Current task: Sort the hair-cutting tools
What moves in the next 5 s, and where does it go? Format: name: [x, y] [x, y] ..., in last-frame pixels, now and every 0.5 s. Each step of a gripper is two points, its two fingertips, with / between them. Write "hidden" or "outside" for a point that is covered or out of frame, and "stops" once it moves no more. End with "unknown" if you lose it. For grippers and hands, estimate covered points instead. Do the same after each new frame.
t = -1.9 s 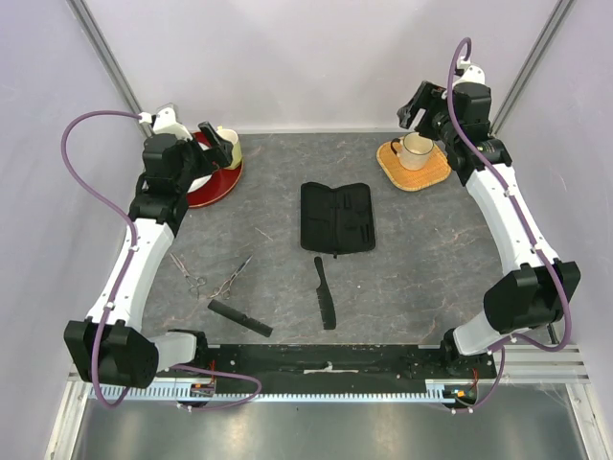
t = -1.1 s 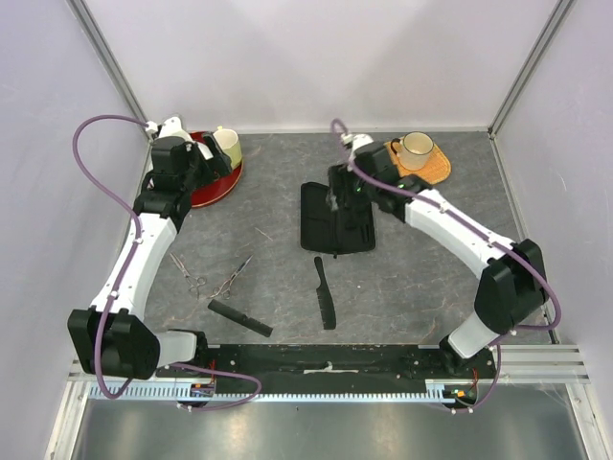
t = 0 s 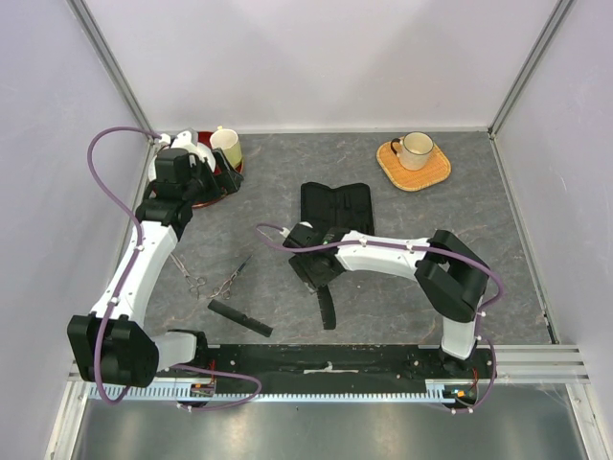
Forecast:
black comb with handle: [325, 293] [325, 293] [325, 293] [325, 293] [328, 294] [326, 296] [320, 297] [310, 289] [307, 284] stops
robot's left gripper: [213, 186]/[240, 177] [215, 191]/[242, 181] [216, 194]/[242, 184] [217, 197]/[243, 186] [219, 205]/[245, 195] [226, 219]/[249, 207] [240, 231]/[260, 218] [253, 247]/[269, 233] [265, 240]/[279, 228] [252, 250]/[268, 234] [249, 253]/[266, 237]
robot's right gripper: [314, 288]/[332, 275] [312, 290]/[331, 279] [315, 281]/[329, 276] [321, 281]/[326, 279] [322, 281]/[325, 280] [321, 283]/[323, 282] [315, 283]/[316, 283] [301, 270]/[303, 269] [285, 256]/[285, 256] [293, 270]/[302, 265] [299, 273]/[308, 267]

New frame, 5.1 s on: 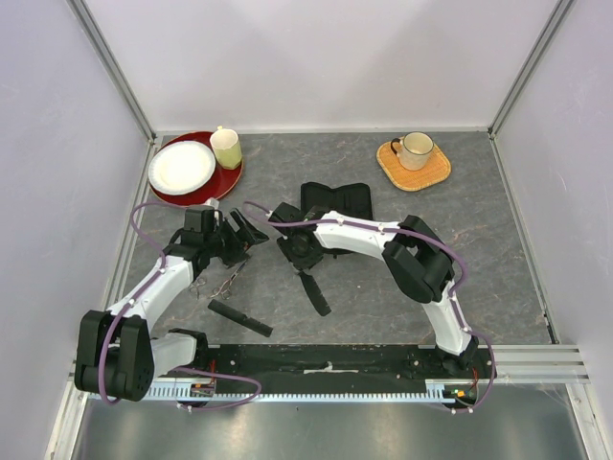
black comb with handle: [307, 284] [311, 283] [309, 281] [303, 276] [291, 270] [283, 265] [276, 241] [259, 241] [245, 239] [247, 239] [250, 239]
robot's left gripper: [249, 254]/[266, 237] [244, 257]/[263, 240] [246, 257]/[263, 240] [252, 252]/[269, 236] [261, 246]/[275, 231] [274, 236]/[274, 236] [265, 208]/[265, 208] [245, 203]/[245, 203] [232, 205]/[232, 205] [232, 208]/[232, 208] [238, 209]/[238, 209]
robot's right gripper: [299, 273]/[308, 267] [301, 272]/[304, 271] [301, 271]/[303, 270] [295, 263]/[297, 262] [282, 254]/[284, 253] [273, 252]/[274, 251] [278, 224]/[302, 220] [295, 230]/[314, 224] [293, 235]/[308, 229] [309, 244]/[317, 240] [343, 264]/[351, 260]

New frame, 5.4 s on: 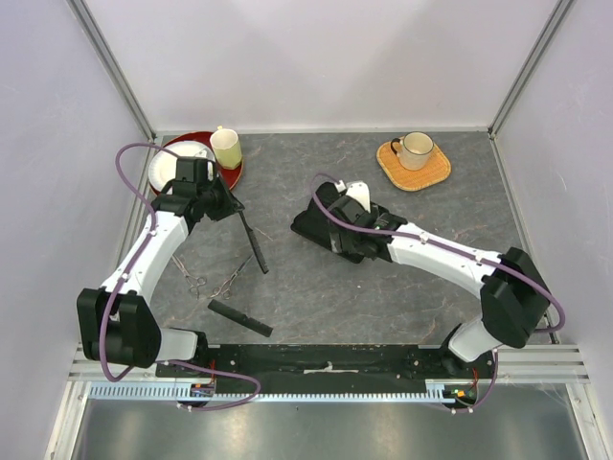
black comb with handle: [252, 240] [246, 239] [246, 239] [249, 220] [253, 185] [257, 143] [262, 113] [262, 111] [267, 114] [271, 117] [279, 125]
robot's left gripper: [242, 207]/[242, 207] [235, 206]/[235, 206] [234, 208]/[234, 208] [239, 206]/[239, 206] [236, 166]/[236, 166] [221, 110]/[221, 110] [226, 87]/[226, 87] [226, 86]/[226, 86] [232, 88]/[232, 88] [237, 91]/[237, 91] [240, 100]/[239, 86]
robot's right gripper: [340, 242]/[364, 238] [297, 224]/[299, 224] [296, 240]/[297, 240] [299, 252]/[308, 250] [288, 193]/[314, 194] [289, 149]/[309, 154] [288, 132]/[296, 136] [284, 125]/[287, 128] [291, 121]/[292, 123] [289, 128]/[290, 130] [288, 138]/[288, 138]

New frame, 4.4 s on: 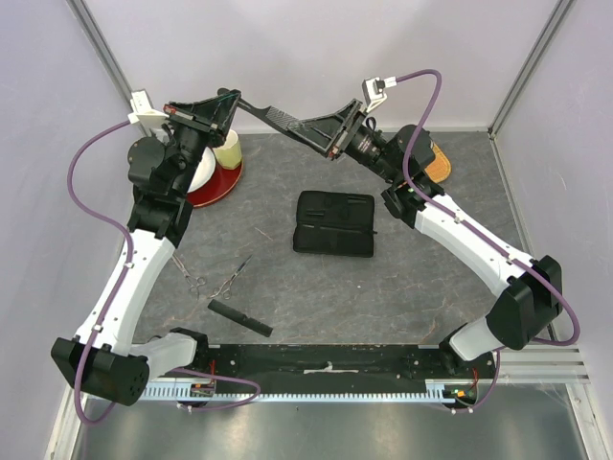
black comb with handle: [271, 116] [274, 122] [321, 155] [339, 219] [352, 243] [356, 244] [355, 244] [346, 244] [337, 240] [331, 237] [330, 236]
robot's left gripper: [237, 90]/[237, 90] [239, 95]/[238, 89] [249, 157]/[260, 140] [292, 223]/[302, 215] [303, 257]/[312, 253] stops
robot's right gripper: [289, 126]/[290, 129] [288, 136]/[288, 136] [333, 163]/[333, 163] [363, 229]/[363, 229] [376, 243]/[376, 243] [381, 246]/[381, 246] [381, 247]/[381, 247] [372, 247]/[372, 247] [354, 242]/[354, 242] [349, 239]/[349, 239] [351, 238]/[351, 238]

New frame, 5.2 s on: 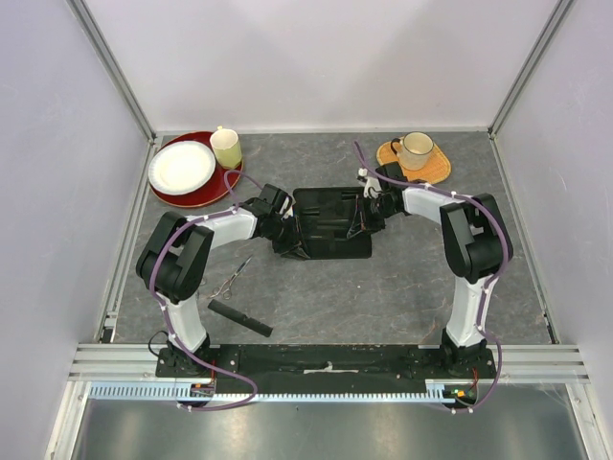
robot's right gripper: [351, 237]/[351, 237] [348, 237]/[351, 238] [340, 233]/[356, 236] [360, 233]/[365, 234] [360, 234]/[363, 234] [351, 231]/[362, 233] [358, 227]/[376, 230] [366, 224]/[375, 226] [360, 232]/[366, 233] [354, 232]/[360, 232] [349, 220]/[360, 220]

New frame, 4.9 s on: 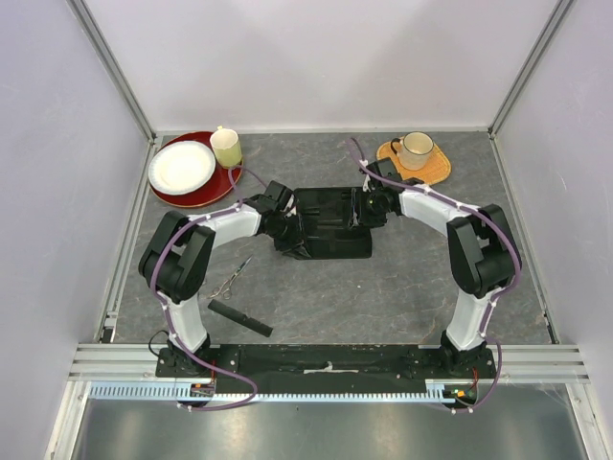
straight black comb: [239, 318] [239, 318] [239, 318] [239, 318] [246, 316] [265, 310] [283, 303] [289, 303] [290, 304] [292, 302] [294, 299]
robot's left gripper: [303, 255]/[309, 254] [277, 216]/[290, 212] [209, 217]/[229, 205] [182, 230]/[201, 213] [189, 234]/[207, 217] [191, 233]/[209, 216] [195, 232]/[212, 215] [199, 234]/[216, 217] stops
robot's right gripper: [350, 227]/[361, 227] [340, 198]/[356, 196] [273, 274]/[291, 258] [246, 333]/[258, 306] [254, 333]/[263, 314] [264, 329]/[268, 320] [299, 316]/[302, 310] [306, 316]/[314, 304] [308, 314]/[317, 300] [313, 313]/[318, 303] [314, 313]/[318, 305]

